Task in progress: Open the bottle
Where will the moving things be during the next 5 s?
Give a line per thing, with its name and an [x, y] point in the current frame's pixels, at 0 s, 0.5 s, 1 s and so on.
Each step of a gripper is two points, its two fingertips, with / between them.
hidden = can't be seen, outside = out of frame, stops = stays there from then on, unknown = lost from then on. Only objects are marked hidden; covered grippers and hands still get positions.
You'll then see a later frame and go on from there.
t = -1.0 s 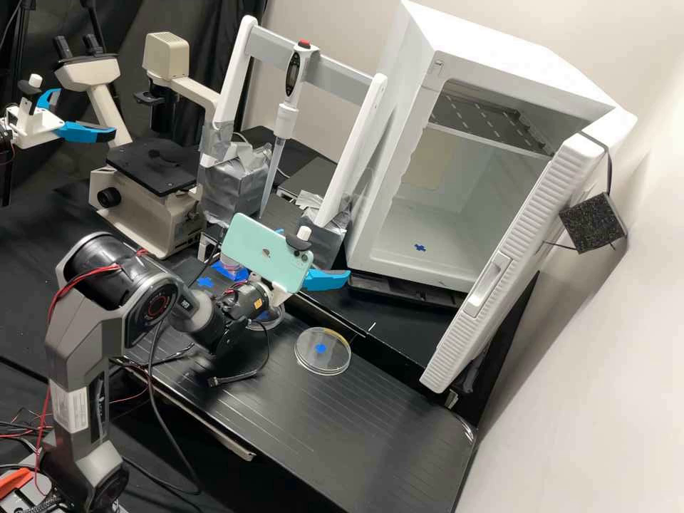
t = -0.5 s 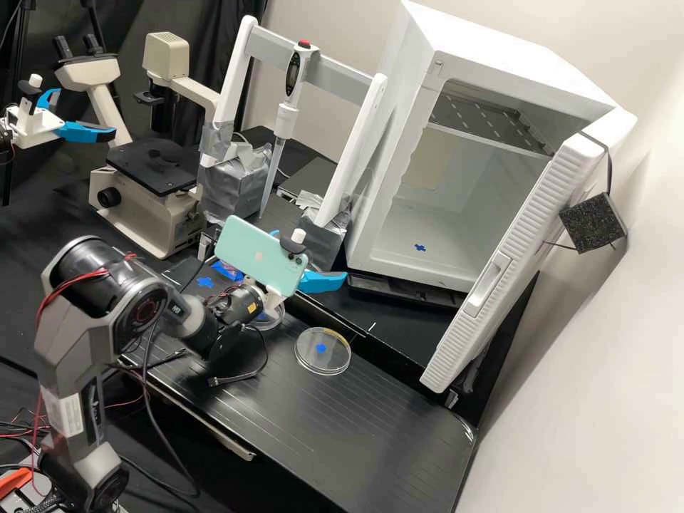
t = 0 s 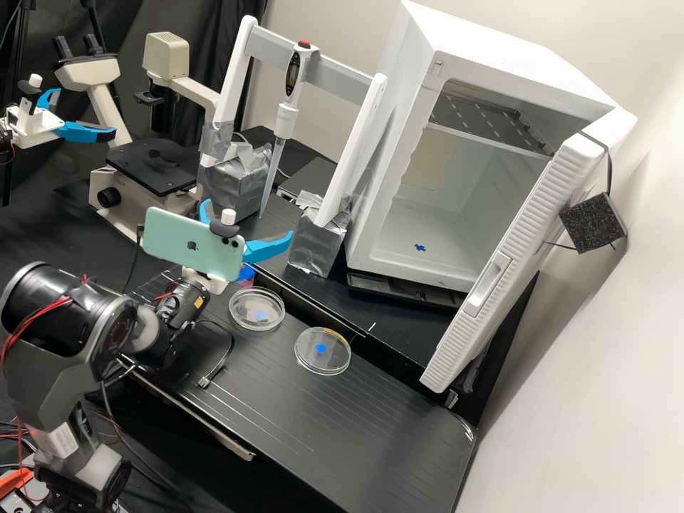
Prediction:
white bottle cap: hidden [232, 250] [232, 250] [232, 250] [232, 250] [232, 250] [232, 250] [232, 250] [232, 245] [228, 244] [211, 256]
robot's right gripper: [294, 237]/[209, 202] [279, 251]/[197, 222] [253, 245]/[237, 239] [253, 245]/[237, 239] [250, 243]/[234, 238] [245, 242]/[230, 236] [247, 243]/[232, 238] [247, 243]/[232, 238] [249, 236]/[233, 231] [247, 233]/[231, 227] [228, 252]/[211, 247]

